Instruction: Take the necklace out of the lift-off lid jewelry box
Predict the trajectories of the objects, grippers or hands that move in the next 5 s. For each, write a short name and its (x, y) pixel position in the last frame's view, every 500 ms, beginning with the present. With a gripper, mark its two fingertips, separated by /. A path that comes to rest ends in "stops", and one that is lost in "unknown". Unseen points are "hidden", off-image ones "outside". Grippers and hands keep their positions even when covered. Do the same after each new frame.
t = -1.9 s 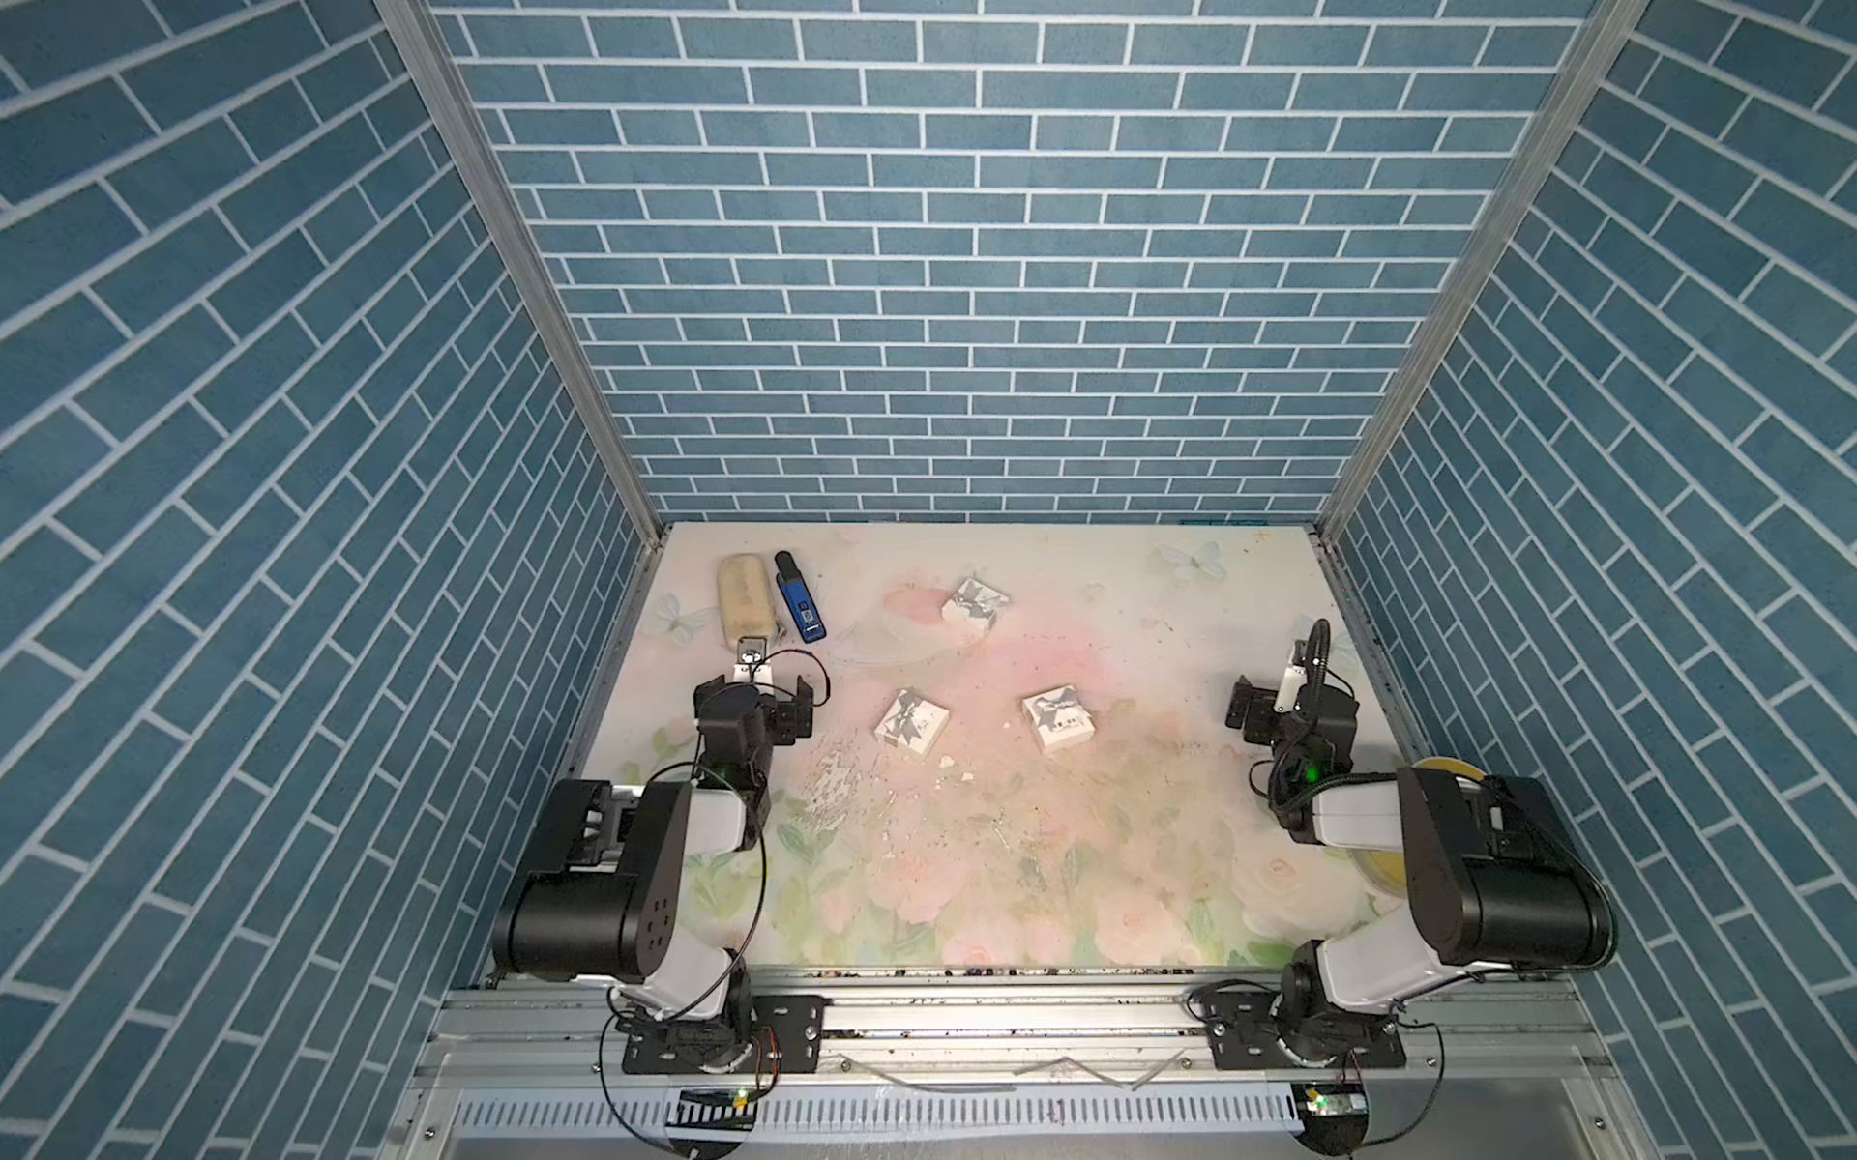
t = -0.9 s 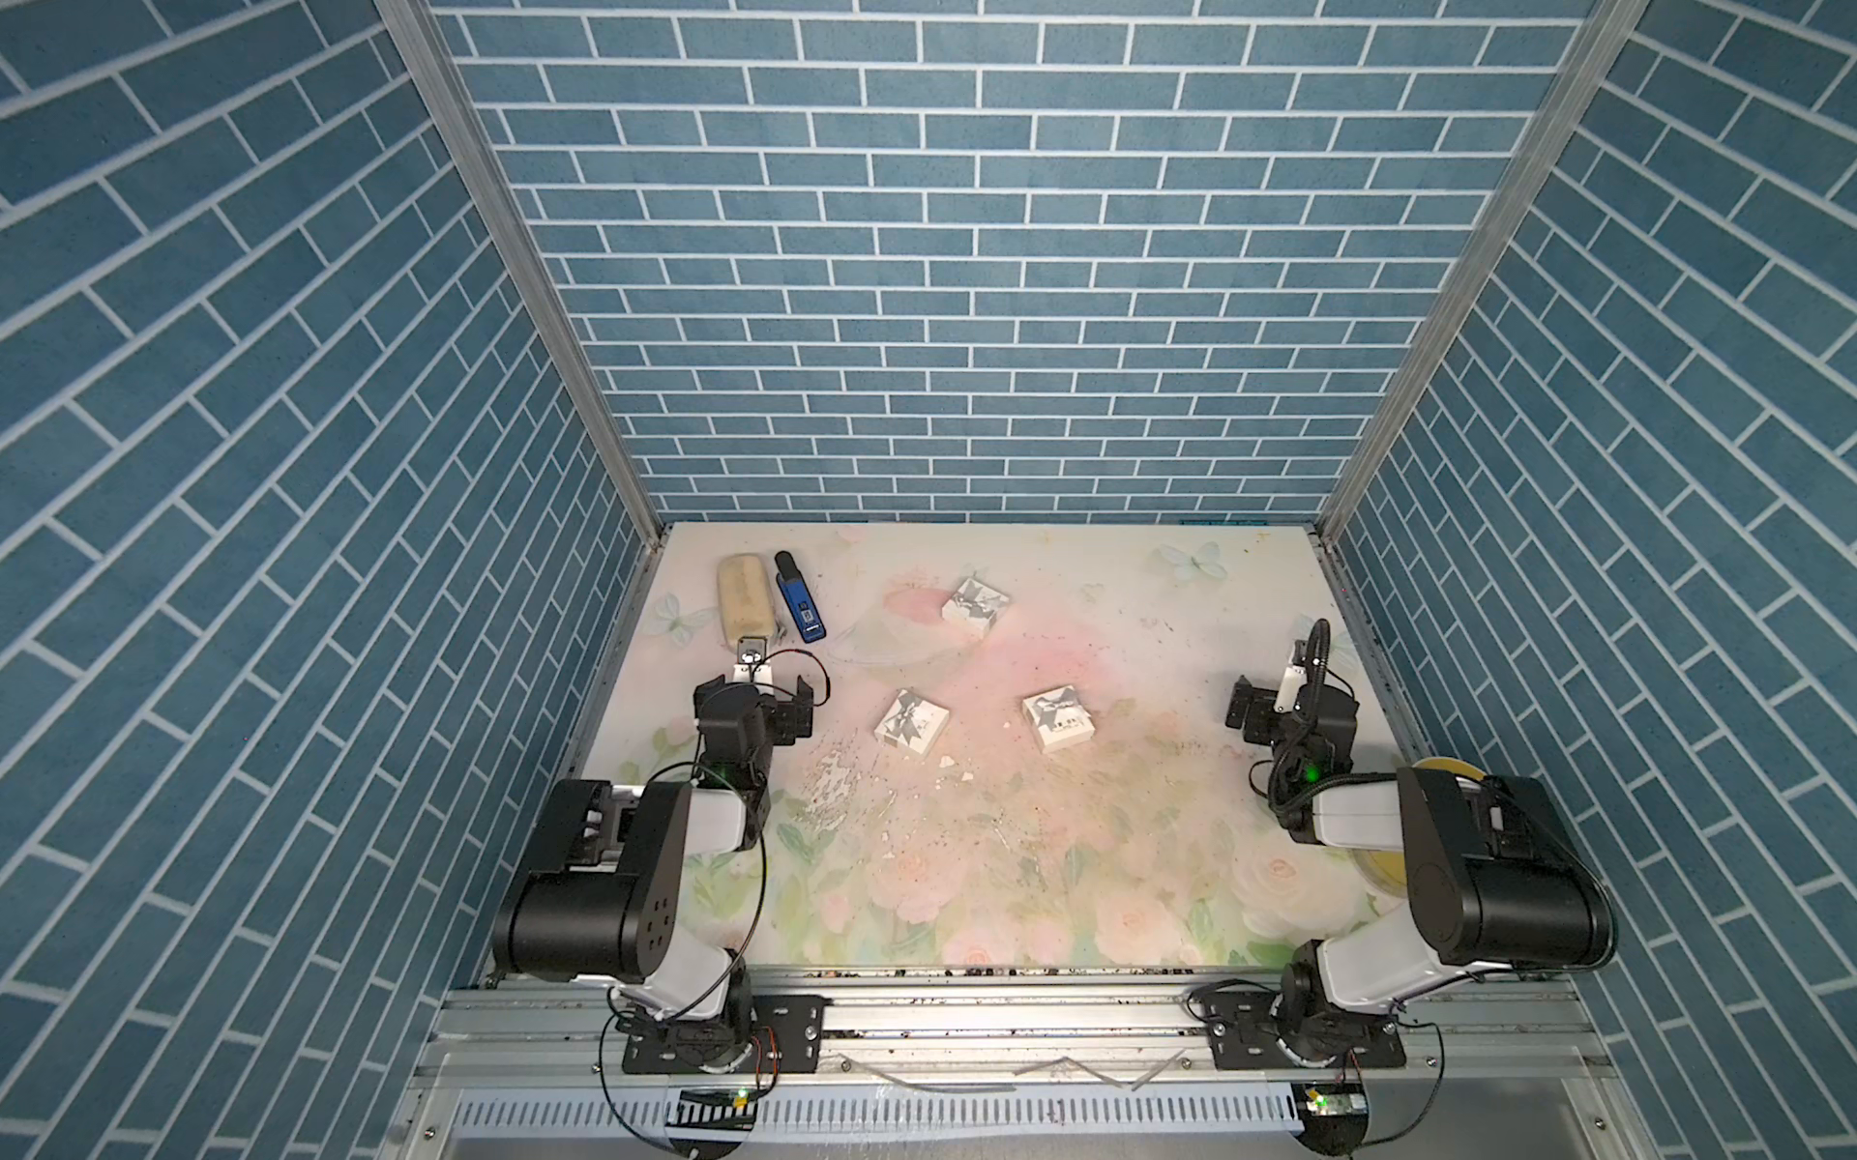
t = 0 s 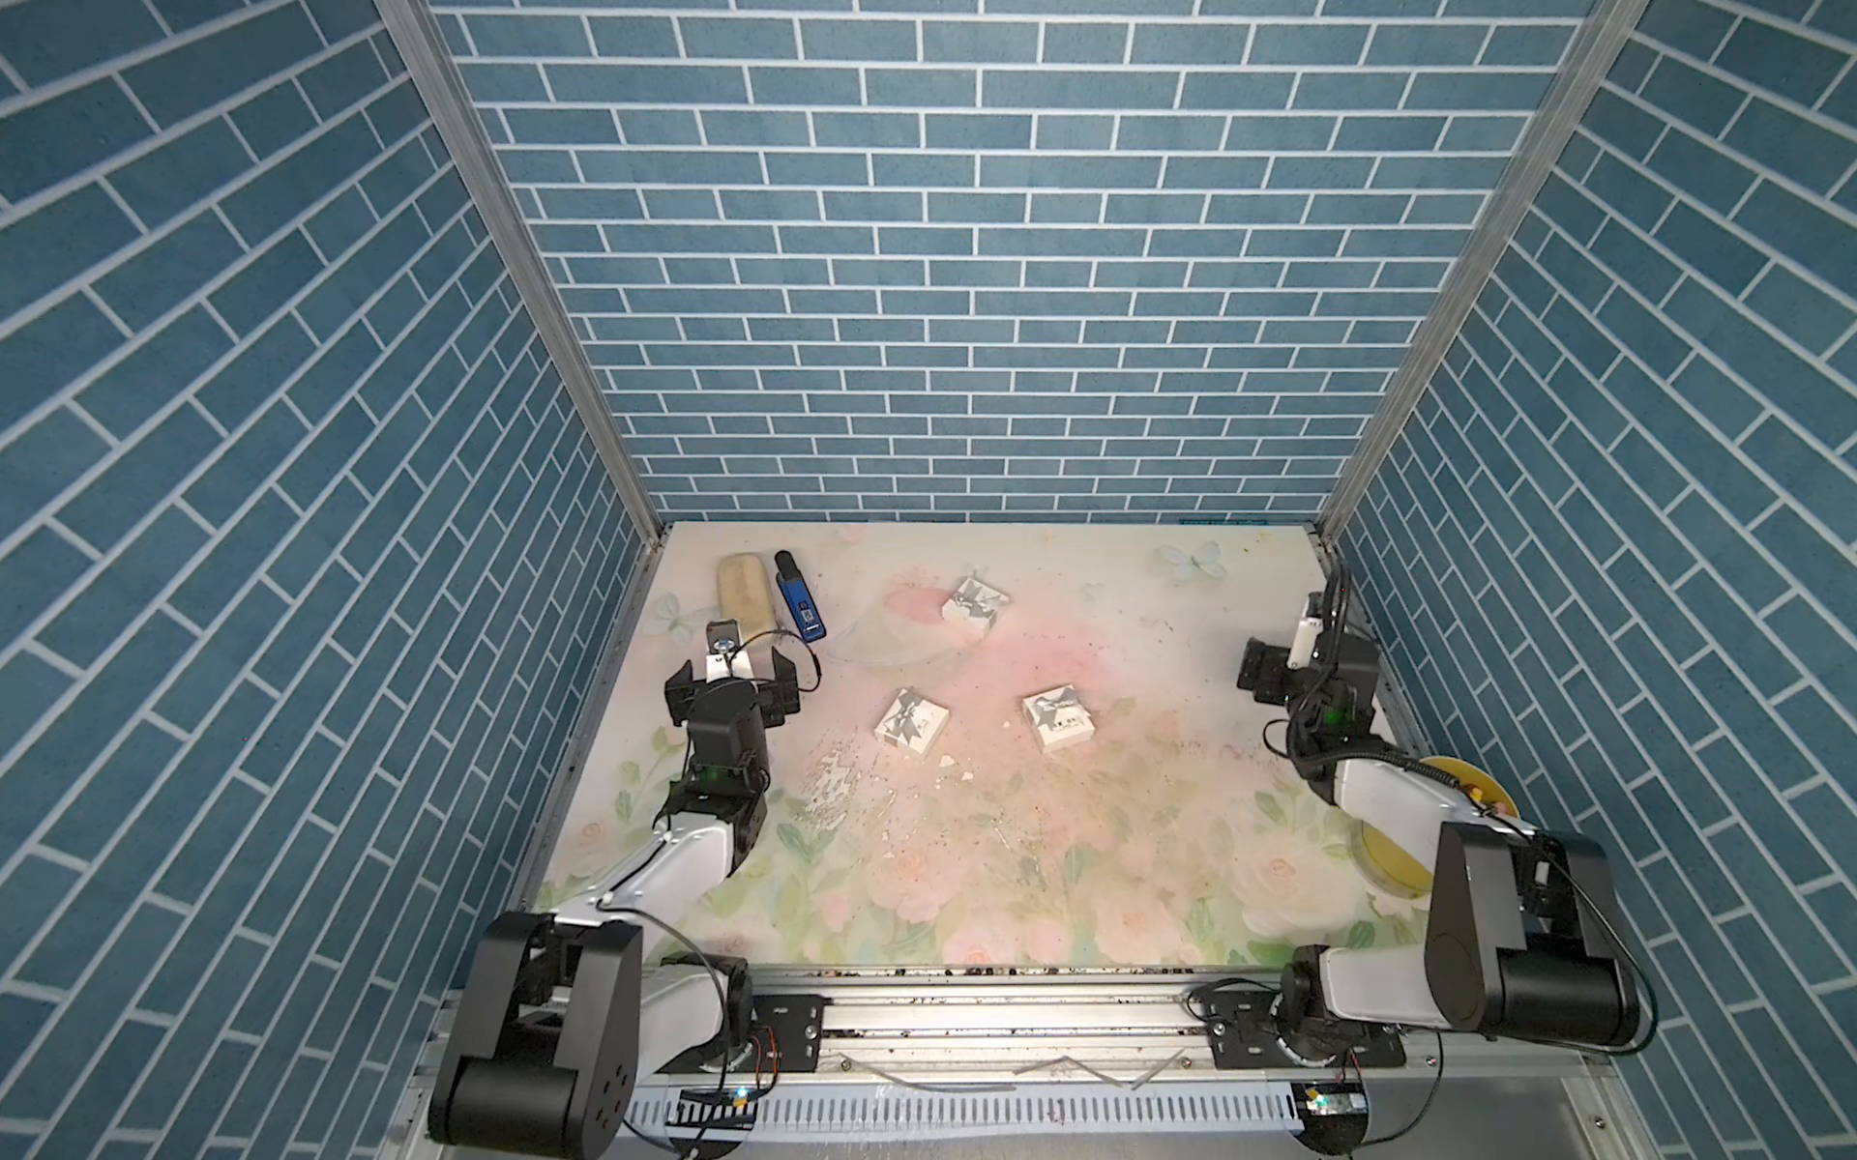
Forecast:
robot's left gripper: (695, 664)/(773, 653) (814, 649)/(885, 662) (938, 728)/(992, 772) (964, 738)/(1008, 788) (1001, 743)/(1041, 798) stops
robot's right gripper: (1253, 643)/(1320, 653) (1155, 666)/(1214, 663) (1081, 733)/(1146, 716) (1053, 723)/(1115, 707) (1033, 723)/(1093, 705) (1035, 736)/(1092, 719) (1039, 737)/(1087, 722) (1046, 735)/(1093, 721) (1047, 757)/(1098, 741) (1046, 755)/(1089, 741) (1042, 755)/(1082, 745)

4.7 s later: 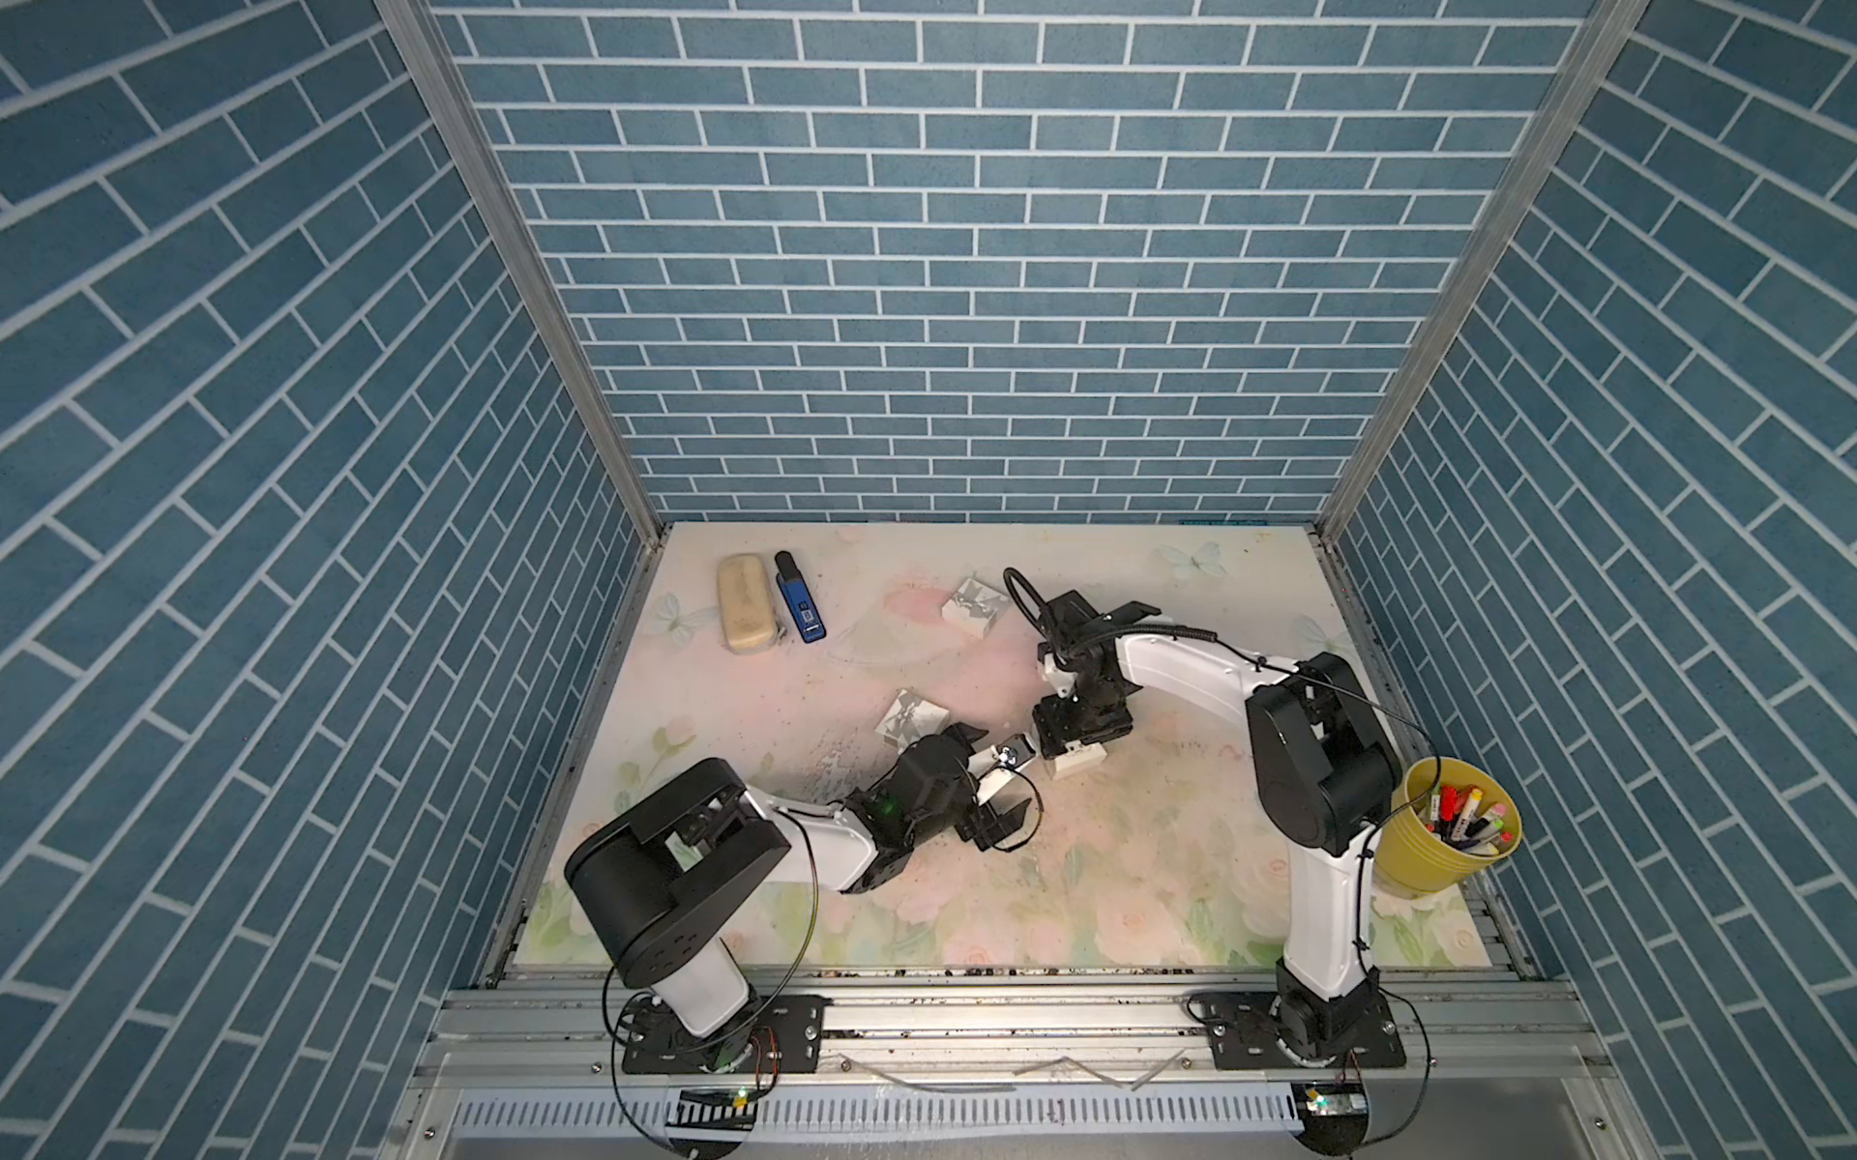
white box lid with silver bow: (1074, 742) (1071, 746) (1068, 750) (1068, 751) (1068, 751) (1068, 750) (1070, 747) (1071, 743) (1073, 738) (1083, 725) (1100, 717)
robot's left gripper: (988, 737)/(1027, 800) (994, 742)/(1032, 804) (1003, 741)/(1041, 801) (1026, 730)/(1060, 789) (1033, 739)/(1058, 785) (1032, 739)/(1058, 784) (1032, 735)/(1058, 781) (1032, 727)/(1058, 773) (1031, 722)/(1057, 767) (1025, 728)/(1051, 773) (1016, 731)/(1044, 774)
robot's right gripper: (1046, 755)/(1088, 743) (1041, 756)/(1080, 747) (1040, 754)/(1078, 746) (1040, 759)/(1078, 752) (1040, 758)/(1079, 752) (1035, 758)/(1081, 751) (1042, 752)/(1081, 747) (1043, 743)/(1084, 739) (1043, 736)/(1083, 732) (1051, 727)/(1091, 725) (1065, 721)/(1105, 720)

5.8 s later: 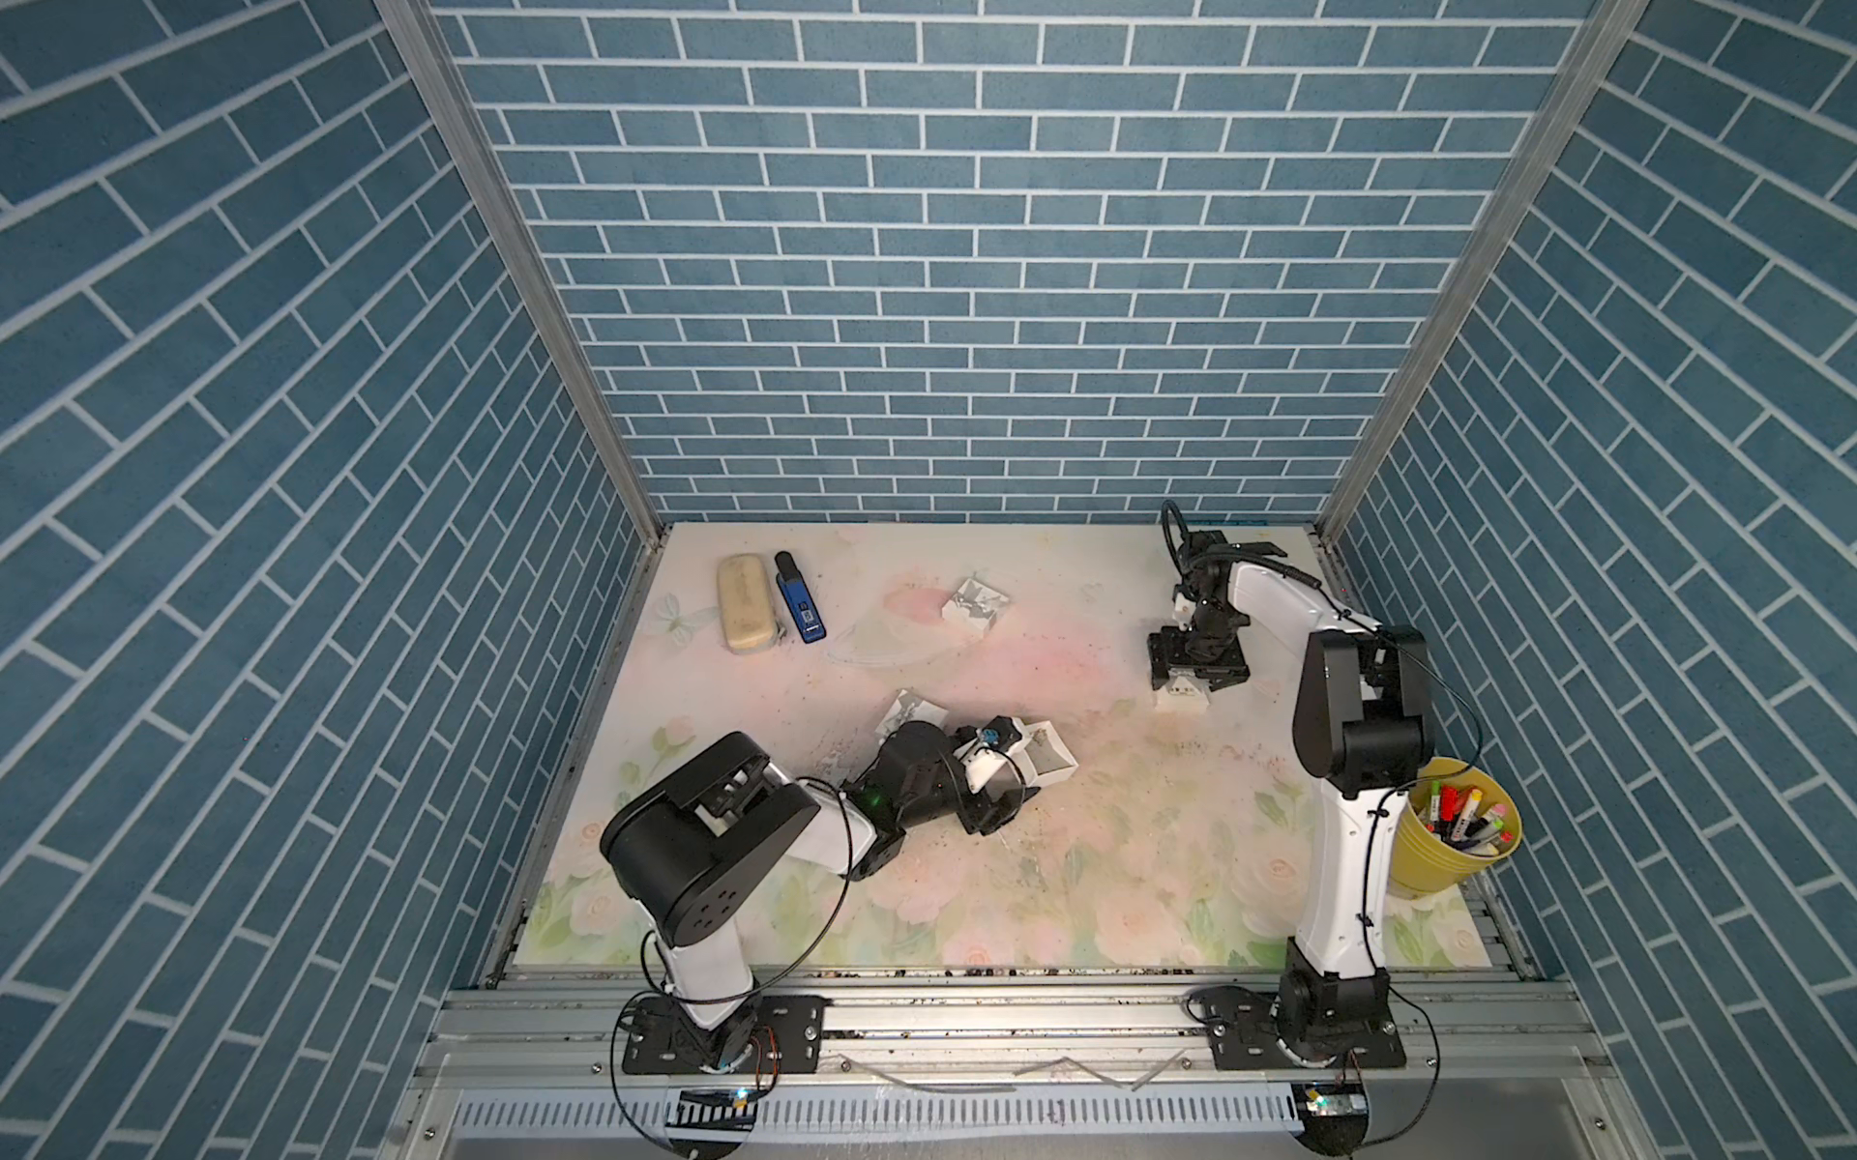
white jewelry box base: (1039, 754) (1043, 742) (1045, 738) (1044, 739) (1042, 739) (1056, 746) (1092, 763) (1103, 766) stops
square foam insert pad: (1039, 754) (1043, 739) (1045, 735) (1044, 737) (1042, 737) (1056, 744) (1092, 760) (1103, 763) stops
robot's left gripper: (1009, 745)/(1036, 789) (1010, 732)/(1037, 777) (1012, 727)/(1039, 772) (1013, 727)/(1040, 773) (1013, 730)/(1039, 775) (1003, 720)/(1042, 781) (985, 735)/(1028, 790) (986, 741)/(1029, 793) (1025, 754)/(1056, 809) (1049, 764)/(1076, 814) (1053, 769)/(1078, 818)
robot's right gripper: (1156, 686)/(1209, 688) (1140, 688)/(1180, 693) (1077, 725)/(1099, 726) (1067, 733)/(1088, 734) (1067, 741)/(1068, 741) (1077, 745)/(1078, 745) (1124, 768)/(1124, 767) (1129, 768)/(1136, 767) (1118, 763)/(1138, 759) (1097, 778)/(1123, 775) (1096, 783)/(1122, 779)

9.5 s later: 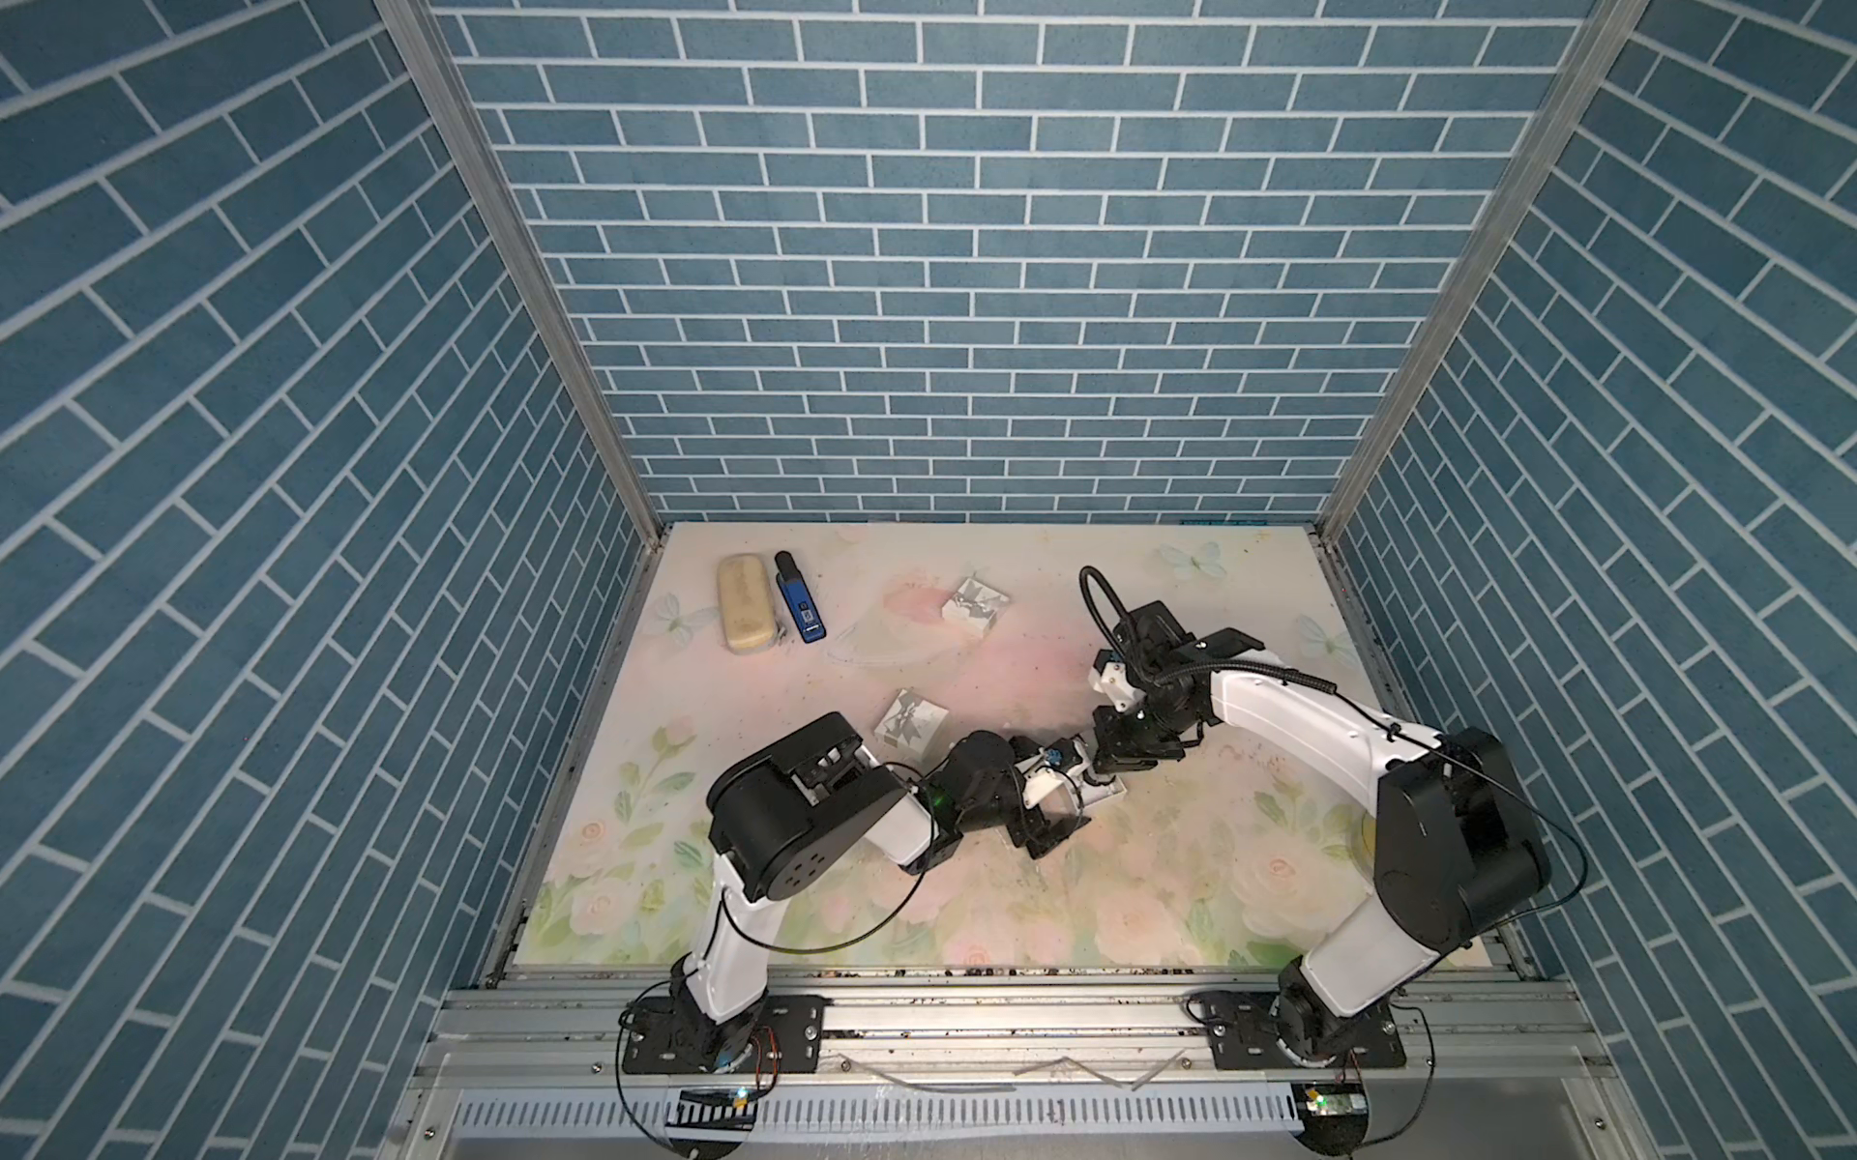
square foam insert pad: (1100, 757) (1109, 721) (1109, 693) (1106, 685) (1105, 684) (1107, 683) (1110, 669) (1105, 650) (1079, 650) (1066, 657) (1056, 652)
thin silver necklace: hidden hidden hidden hidden hidden hidden hidden (1108, 644) (1082, 644) (1069, 649) (1059, 646)
robot's left gripper: (1057, 759)/(1087, 820) (1043, 726)/(1081, 789) (1043, 675)/(1078, 692) (1075, 699)/(1104, 706) (1085, 700)/(1107, 705) (1100, 700)/(1101, 700) (1102, 691)/(1102, 691) (1087, 672)/(1087, 672) (1044, 663)/(1044, 663) (1042, 672)/(1042, 672) (1029, 664)/(1029, 664)
robot's right gripper: (1099, 768)/(1099, 768) (1119, 735)/(1119, 735) (1117, 701)/(1118, 701) (1113, 700)/(1113, 700) (1110, 698)/(1111, 698) (1110, 696)/(1111, 696) (1108, 692)/(1125, 693) (1117, 686)/(1143, 683) (1129, 680)/(1154, 669) (1078, 677)/(1103, 652) (1068, 703)/(1091, 670)

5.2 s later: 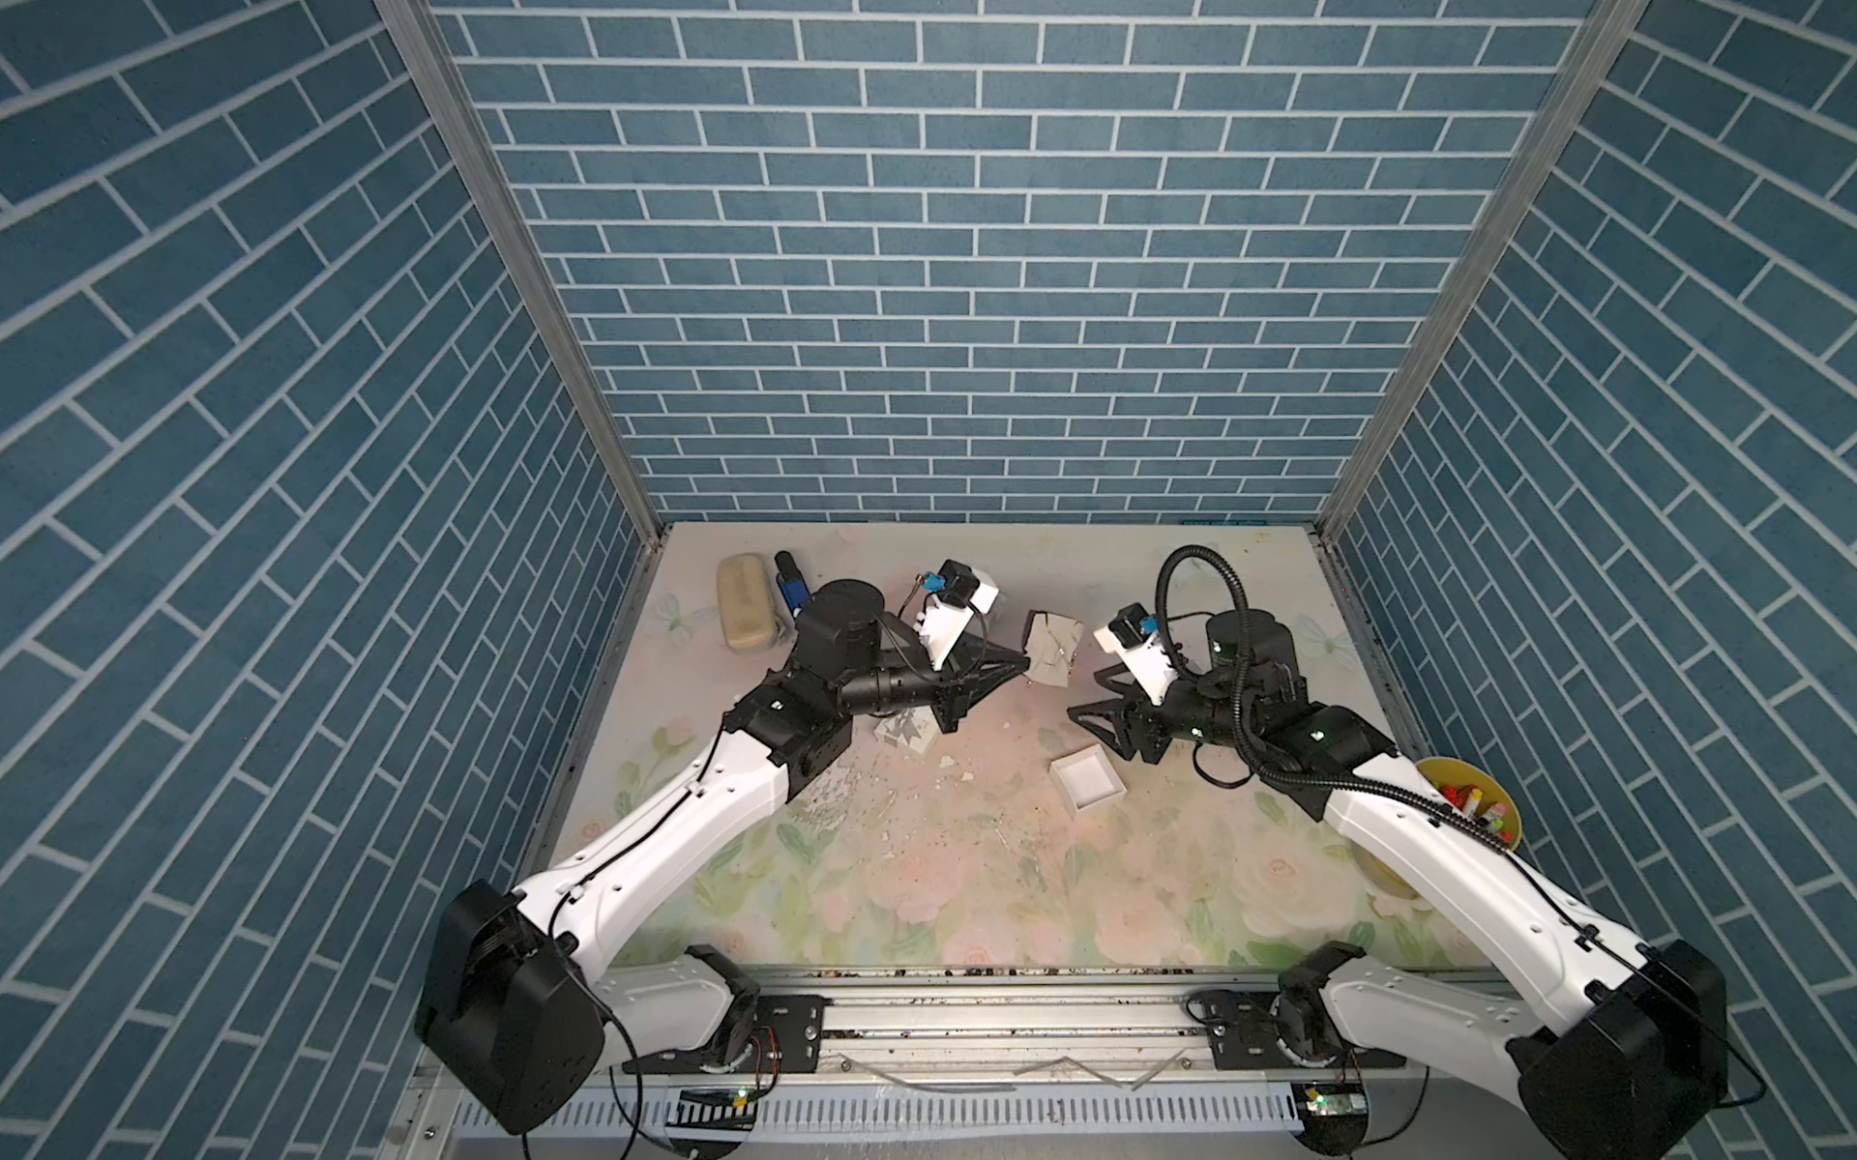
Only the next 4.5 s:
square foam insert pad: (1050, 647) (1050, 647) (1048, 644) (1045, 658) (1030, 693) (1001, 713) (989, 723) (987, 728) (1007, 687) (1024, 630)
robot's left gripper: (1027, 661)/(1027, 662) (1027, 661)/(1027, 661) (1026, 659)/(1026, 659) (1020, 670)/(1020, 671) (1007, 711)/(1007, 712) (985, 733)/(986, 733) (971, 729)/(971, 729) (978, 736)/(978, 737) (992, 700)/(992, 700) (1007, 639)/(1007, 640)
robot's right gripper: (1070, 712)/(1094, 679) (1052, 690)/(1076, 657) (1066, 653)/(1066, 652) (1093, 642)/(1094, 641) (1096, 595)/(1096, 595) (1093, 590)/(1094, 590) (1044, 611)/(1045, 610) (1096, 609)/(1111, 609) (1116, 613)/(1143, 615) (1067, 620)/(1088, 609)

